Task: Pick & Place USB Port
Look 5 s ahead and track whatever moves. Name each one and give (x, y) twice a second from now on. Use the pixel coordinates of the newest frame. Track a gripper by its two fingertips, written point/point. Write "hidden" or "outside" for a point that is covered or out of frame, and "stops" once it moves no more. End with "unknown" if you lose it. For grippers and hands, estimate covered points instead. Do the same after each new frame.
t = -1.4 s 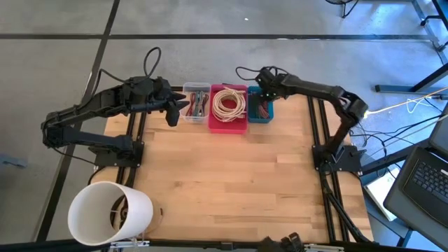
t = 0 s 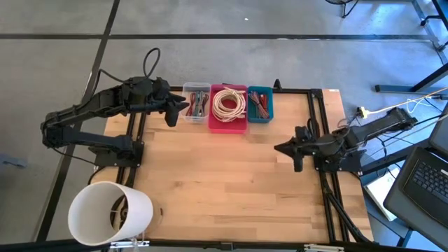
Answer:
robot's left gripper: (186, 99)/(189, 104) (186, 99)/(189, 104) (186, 99)/(189, 104) (186, 99)/(189, 104) (186, 99)/(189, 104) (186, 97)/(189, 102) (196, 119)/(196, 127) (175, 124)/(176, 131) (171, 125)/(172, 132) (178, 136)/(178, 143) (179, 137)/(178, 143)

